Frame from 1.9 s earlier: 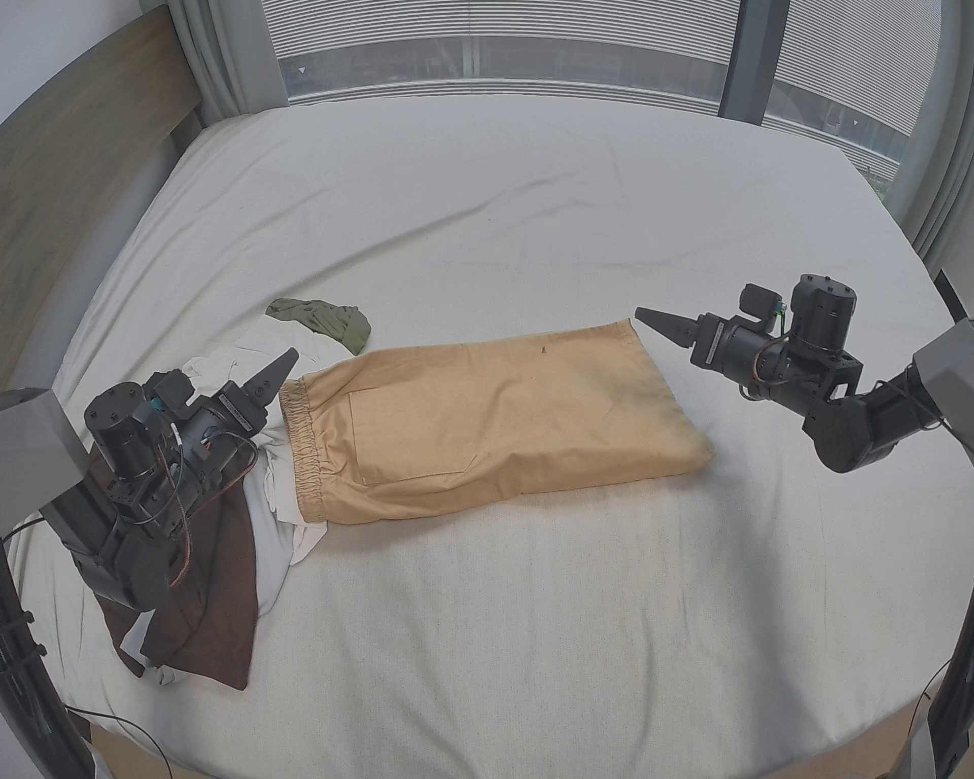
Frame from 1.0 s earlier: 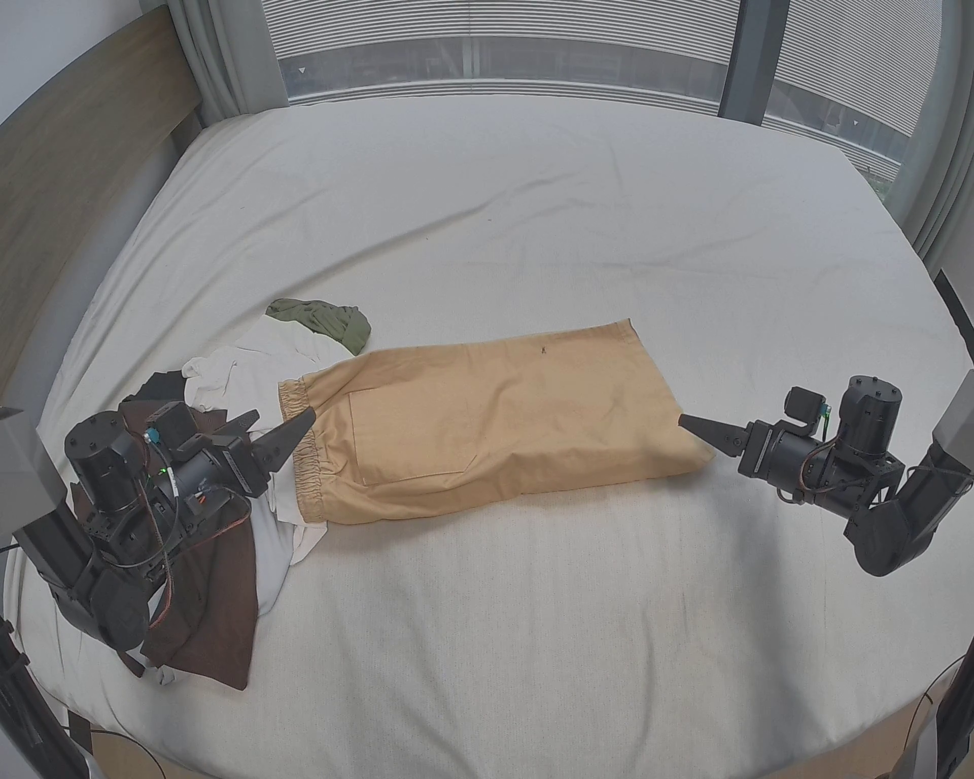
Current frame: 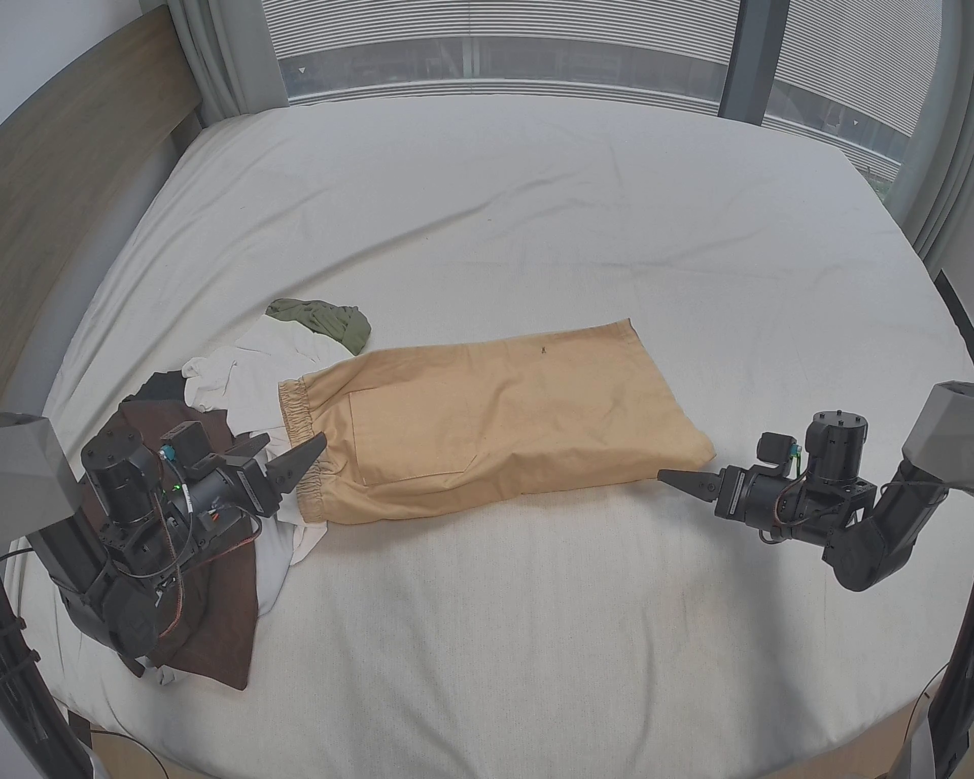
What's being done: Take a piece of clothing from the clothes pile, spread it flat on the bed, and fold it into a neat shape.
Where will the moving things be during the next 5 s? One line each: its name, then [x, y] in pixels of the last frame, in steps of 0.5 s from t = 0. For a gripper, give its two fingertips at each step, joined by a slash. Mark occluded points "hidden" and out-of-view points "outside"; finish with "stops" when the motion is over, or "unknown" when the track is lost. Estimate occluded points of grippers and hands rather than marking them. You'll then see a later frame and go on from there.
tan pants: [490, 423] [490, 423] [490, 423] [490, 423] [490, 423] [490, 423] [498, 437] [505, 451] [527, 484] [555, 520] [568, 535]
robot's right gripper: [661, 472]/[698, 481] [646, 462]/[686, 470] [657, 420]/[695, 434] [656, 445]/[695, 460] [637, 450]/[677, 461] [621, 436]/[658, 449] [626, 444]/[628, 445] [638, 479]/[640, 479] [671, 547]/[673, 547] [704, 598]/[707, 598] [728, 595]/[730, 595]

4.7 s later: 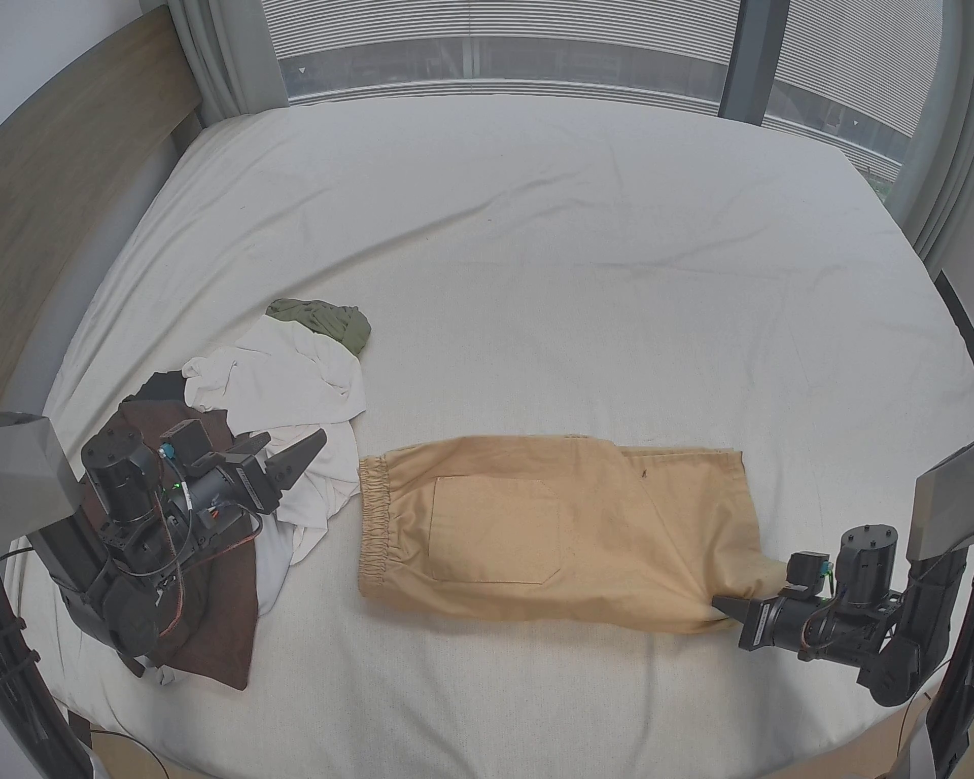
tan pants: [566, 534] [569, 535] [572, 536] [574, 537] [574, 537] [574, 537] [574, 537] [574, 537] [574, 537] [555, 543] [535, 550]
robot's left gripper: [269, 435]/[322, 435] [270, 439]/[323, 439] [282, 464]/[336, 466] [307, 504]/[359, 505] [342, 546]/[394, 547] [362, 565]/[415, 564] [381, 576]/[432, 570] [392, 557]/[438, 538] [404, 544]/[425, 533] [378, 535]/[384, 533] [350, 541]/[356, 539]
robot's right gripper: [720, 596]/[723, 596] [724, 601]/[730, 600] [662, 659]/[715, 642] [605, 689]/[658, 654] [587, 619]/[639, 585] [615, 571]/[663, 545] [619, 563]/[668, 538] [617, 566]/[665, 540] [616, 567]/[665, 541] [621, 561]/[669, 537] [622, 559]/[671, 535]

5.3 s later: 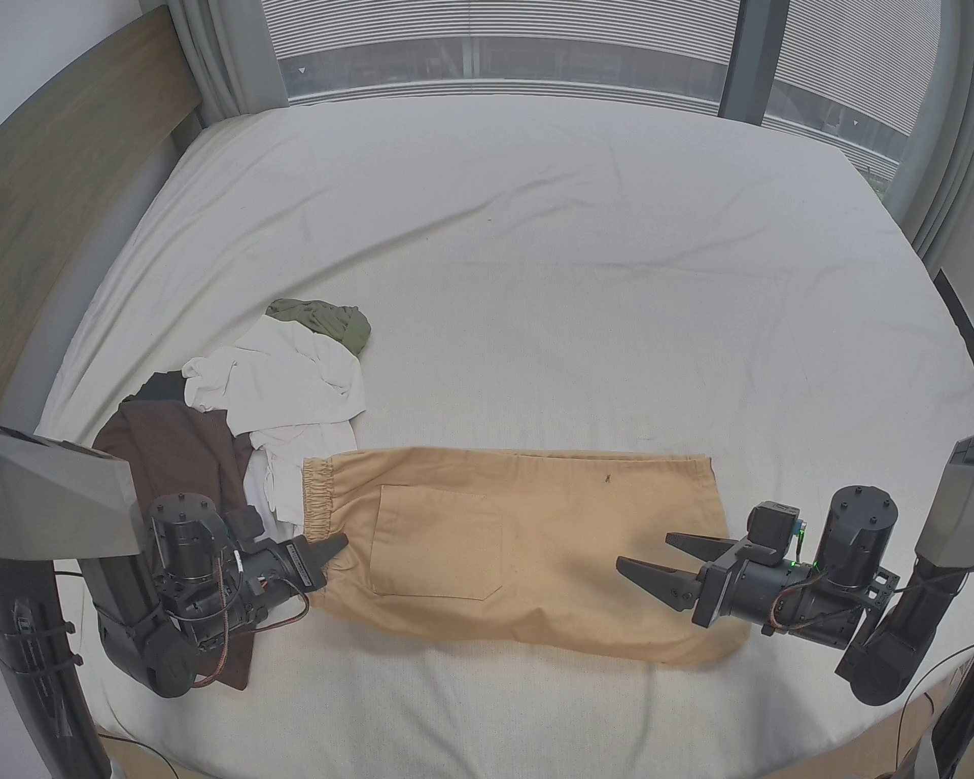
tan pants: [525, 551] [511, 552] [525, 549] [554, 546] [581, 545] [598, 546] [612, 549] [612, 555] stops
robot's left gripper: [336, 539]/[343, 537] [317, 533]/[323, 531] [336, 522]/[343, 521] [425, 501]/[431, 499] [501, 494]/[508, 492] [553, 499]/[561, 497] [605, 506]/[614, 504] [623, 532]/[632, 530] [581, 524]/[651, 511] [470, 469]/[535, 451] [316, 447]/[365, 455]
robot's right gripper: [621, 557]/[670, 533] [622, 553]/[670, 530] [623, 536]/[671, 514] [644, 482]/[688, 467] [672, 429]/[712, 424] [686, 404]/[724, 403] [702, 379]/[738, 383] [709, 371]/[745, 376] [708, 375]/[744, 379] [702, 392]/[738, 394] [687, 422]/[726, 420]

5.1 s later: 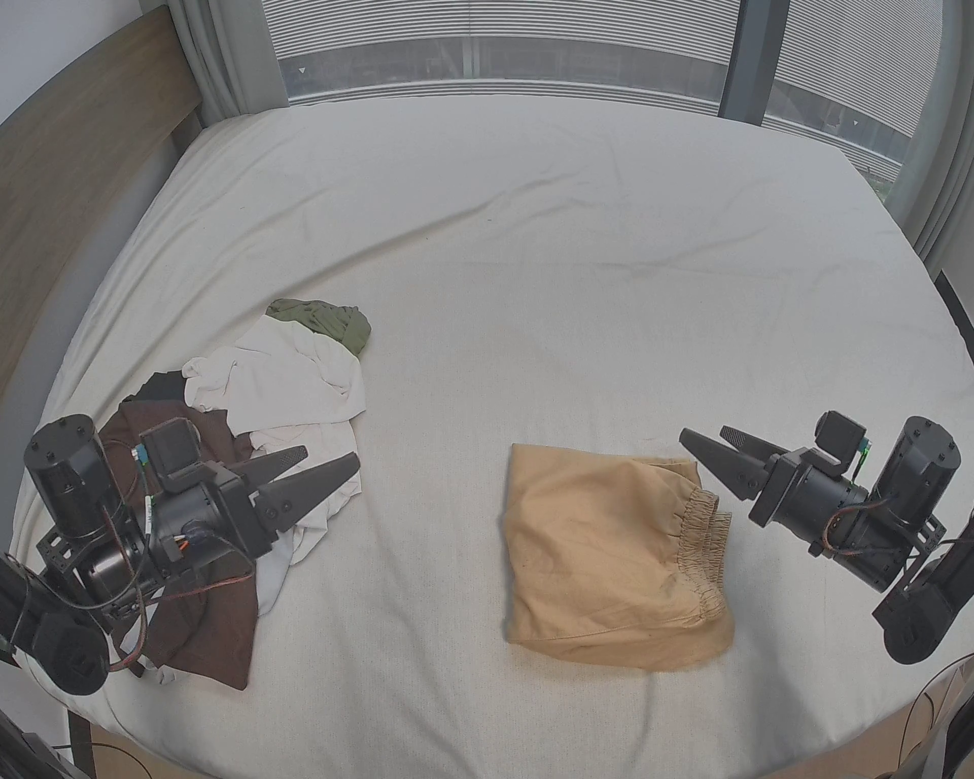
tan pants: [616, 558] [616, 558] [616, 558] [616, 558] [616, 558] [616, 558] [614, 556] [600, 547] [585, 519] [571, 484] [557, 438]
robot's left gripper: [300, 452]/[350, 466] [295, 509]/[349, 545] [304, 531]/[359, 569] [308, 535]/[363, 574] [314, 539]/[369, 580] [315, 540]/[369, 581] [316, 541]/[371, 582] [309, 530]/[363, 569] stops
robot's right gripper: [687, 439]/[727, 435] [695, 550]/[742, 539] [696, 589]/[744, 582] [682, 617]/[729, 611] [666, 607]/[709, 606] [649, 621]/[691, 623] [663, 619]/[672, 619] [645, 593]/[651, 593] [621, 516]/[627, 515] [612, 456]/[616, 455] [595, 391]/[601, 393]

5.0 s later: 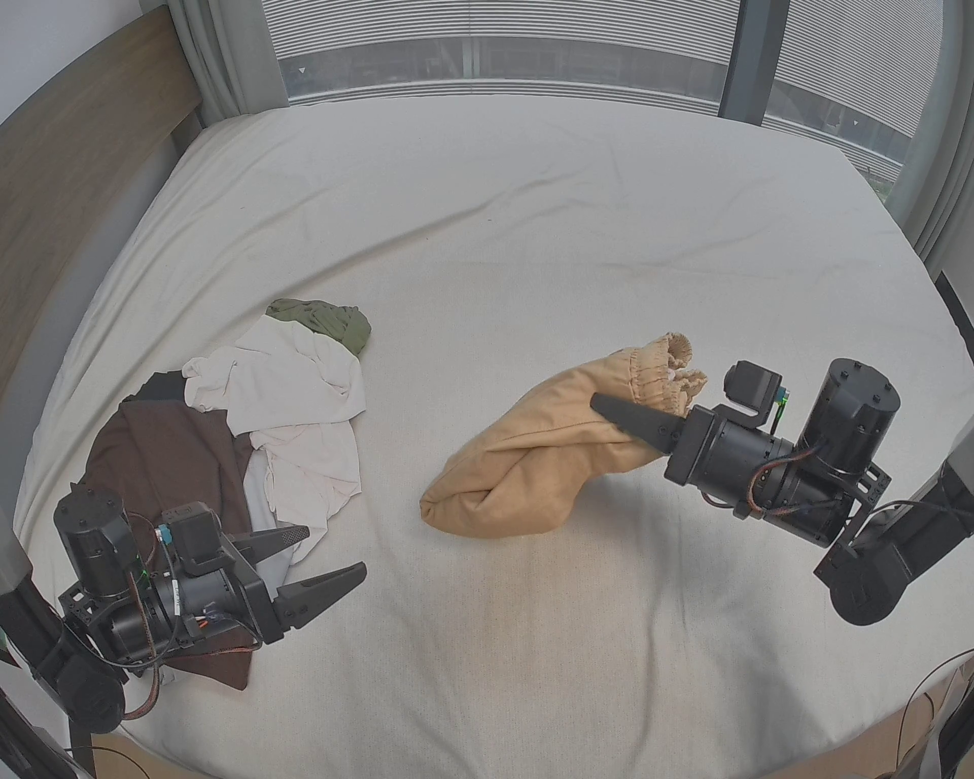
tan pants: [557, 438] [543, 377] [525, 325] [514, 317] [508, 338] [506, 359] [517, 380] [527, 398] stops
robot's right gripper: [595, 391]/[601, 393] [580, 326]/[586, 330] [562, 256]/[568, 261] [529, 242]/[535, 247] [512, 246]/[518, 250] [550, 355]/[555, 358] [567, 409]/[572, 411] [573, 407]/[607, 419] [611, 312]/[643, 330] [544, 350]/[581, 364] [539, 390]/[578, 400]

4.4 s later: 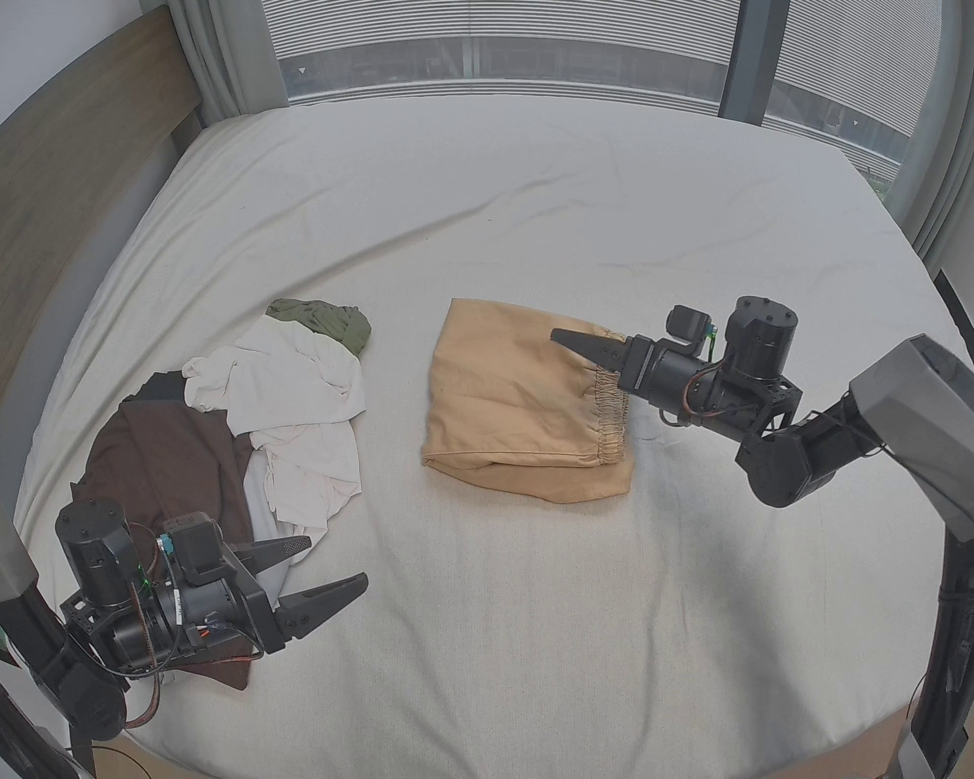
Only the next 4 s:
robot's left gripper: [309, 540]/[363, 580] [309, 541]/[363, 580] [302, 528]/[354, 565] [262, 520]/[299, 555] [168, 603]/[183, 664] [109, 669]/[136, 762] [66, 651]/[129, 704] [42, 651]/[111, 689] [43, 651]/[110, 689]
robot's right gripper: [551, 337]/[588, 353] [539, 387]/[577, 398] [566, 328]/[606, 343] [755, 271]/[781, 290] [937, 431]/[940, 409] [919, 648]/[946, 592] [929, 637]/outside [923, 648]/[970, 607] [916, 653]/[967, 616]

